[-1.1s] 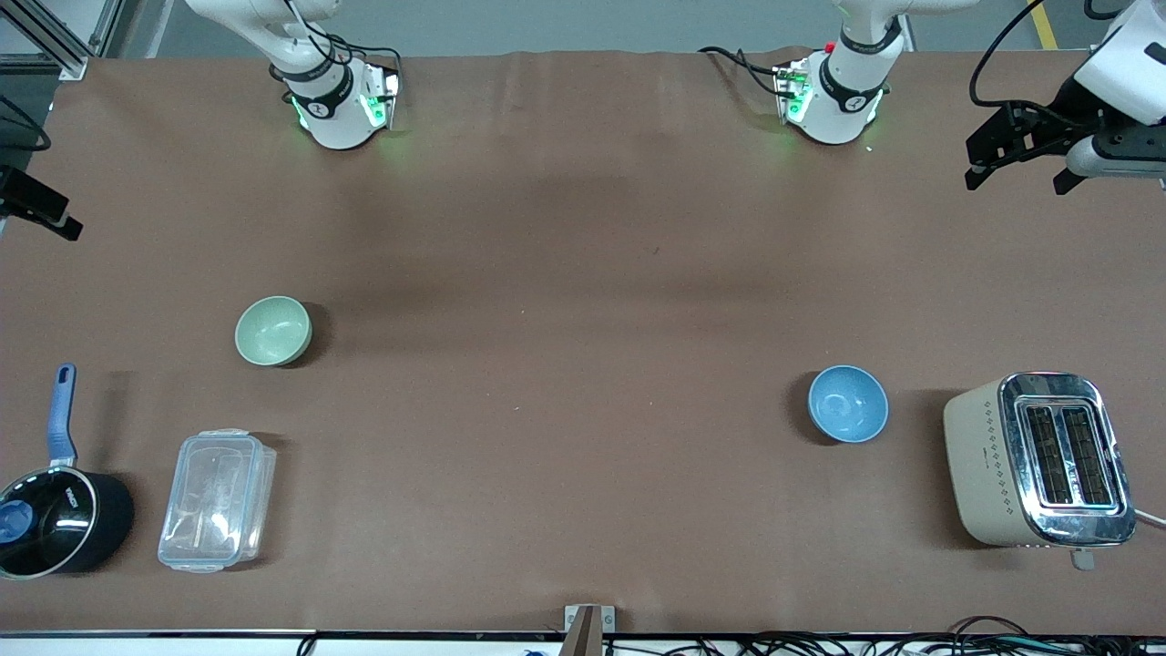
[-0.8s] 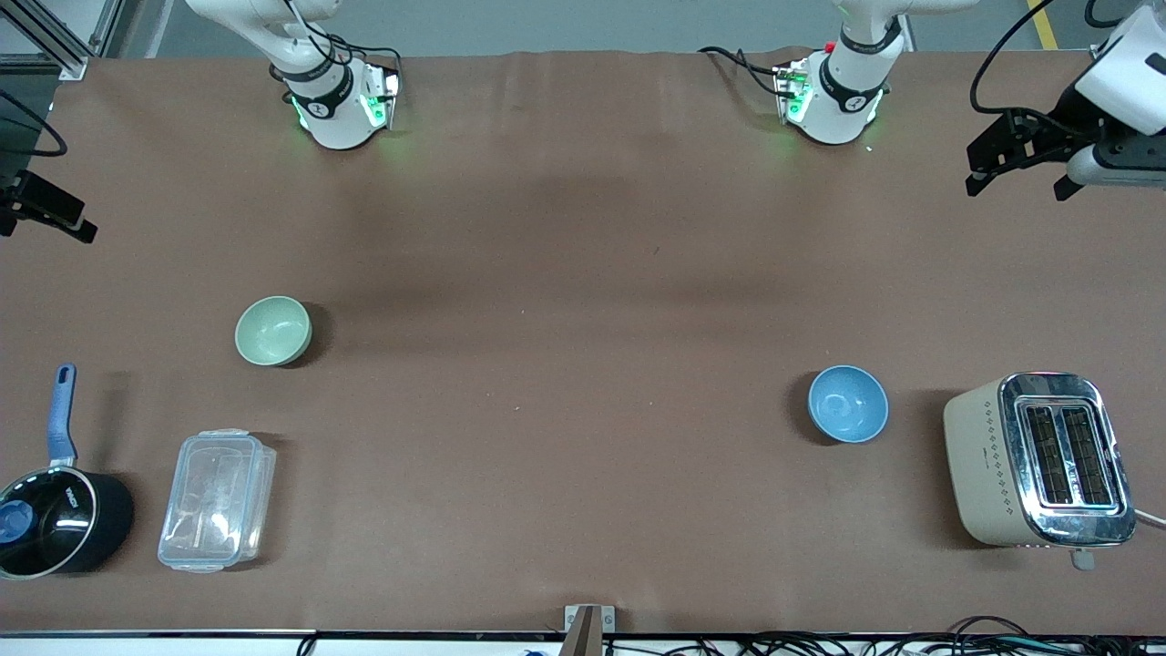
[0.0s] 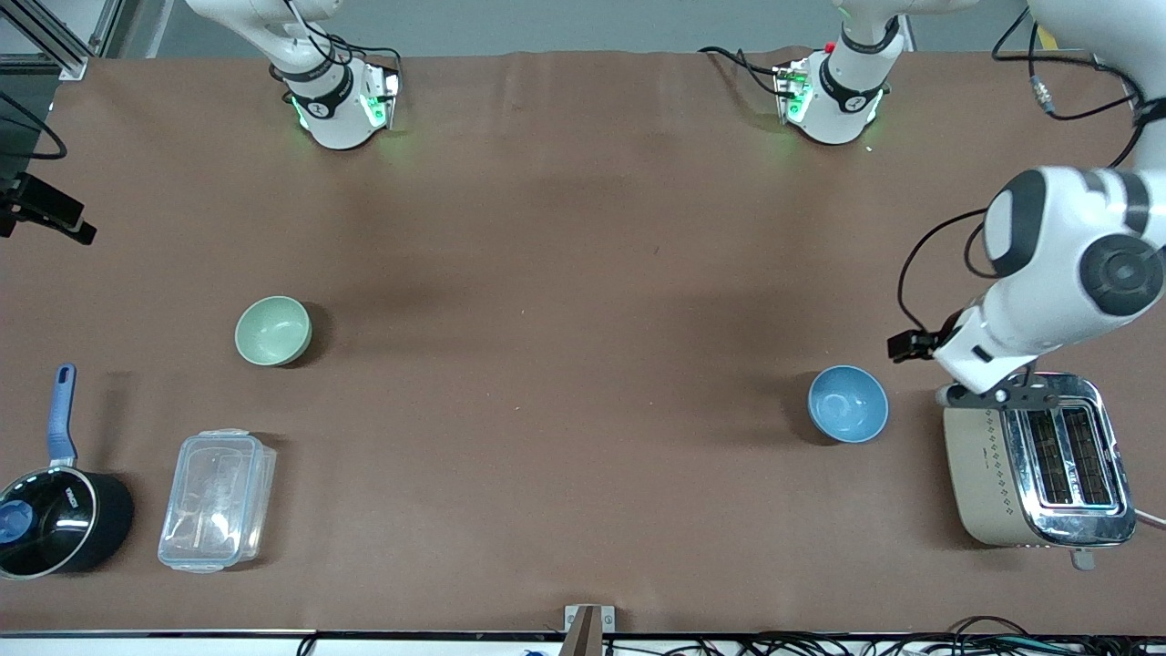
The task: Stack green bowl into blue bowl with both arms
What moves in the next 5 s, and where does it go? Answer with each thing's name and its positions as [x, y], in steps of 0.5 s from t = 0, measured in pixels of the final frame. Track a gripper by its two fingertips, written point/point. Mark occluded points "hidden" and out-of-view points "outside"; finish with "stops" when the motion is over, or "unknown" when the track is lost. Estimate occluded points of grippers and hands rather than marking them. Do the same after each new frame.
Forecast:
green bowl: [273, 330] [273, 330] [273, 330] [273, 330] [273, 330] [277, 331] [269, 320] [255, 302] [310, 302] [434, 318] [505, 327]
blue bowl: [847, 403] [847, 403] [847, 403] [844, 403] [812, 404] [708, 383] [637, 364] [585, 350] [554, 343] [544, 343] [541, 343]
robot's left gripper: [899, 356]/[961, 357] [868, 388]/[920, 390] [860, 402]/[899, 402] [874, 405]/[879, 405] [854, 410]/[857, 410] [736, 379]/[739, 379] [643, 345]/[646, 345] [613, 344]/[616, 343] [578, 330]/[581, 330] [562, 336]/[574, 333] [633, 384]/[685, 366]
robot's right gripper: [15, 231]/[89, 237] [53, 269]/[120, 273] [139, 309]/[194, 314] [196, 322]/[240, 325] [224, 328]/[258, 330] [252, 331]/[271, 332] [240, 331]/[242, 331] [181, 293]/[183, 293] [276, 309]/[278, 309] [412, 317]/[414, 318] [477, 317]/[479, 317]

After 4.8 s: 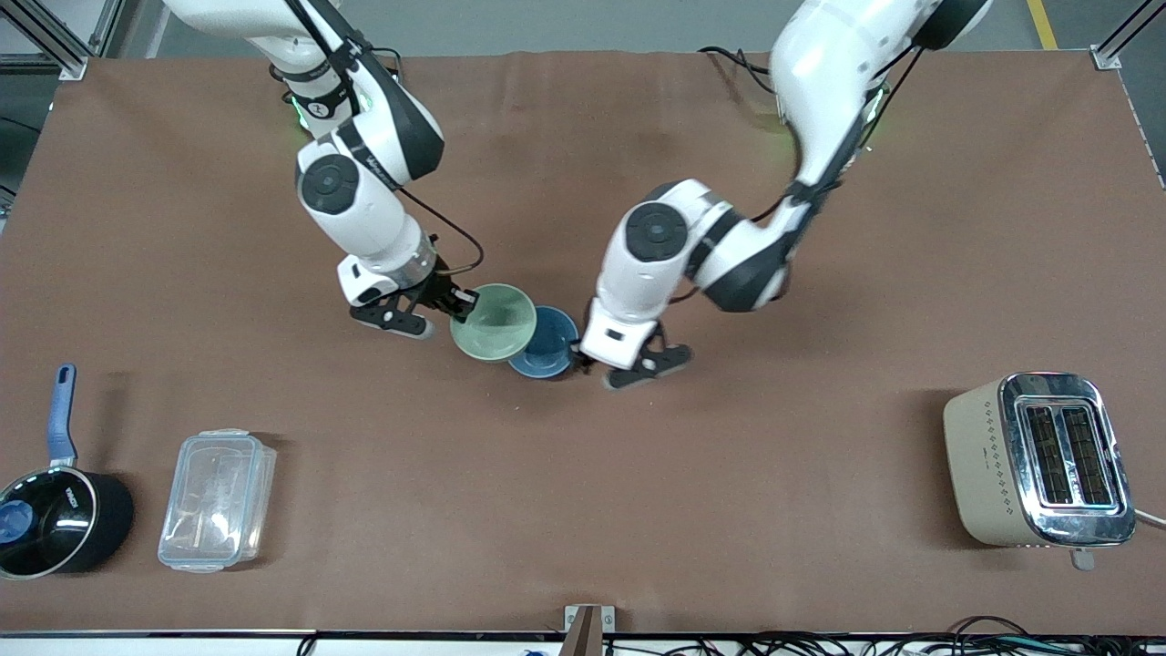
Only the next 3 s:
green bowl: [494, 323] [529, 336] [544, 334] stops
robot's left gripper: [584, 369]/[622, 355] [783, 399]/[846, 382] [933, 345]/[1012, 339] [987, 255]/[1071, 259] [964, 218]/[1045, 224] stops
robot's right gripper: [461, 317]/[463, 318] [498, 327]/[500, 328] [512, 325]/[514, 326] [501, 323]/[523, 330] [433, 319]/[483, 334] [294, 307]/[354, 319] [124, 262]/[189, 271]

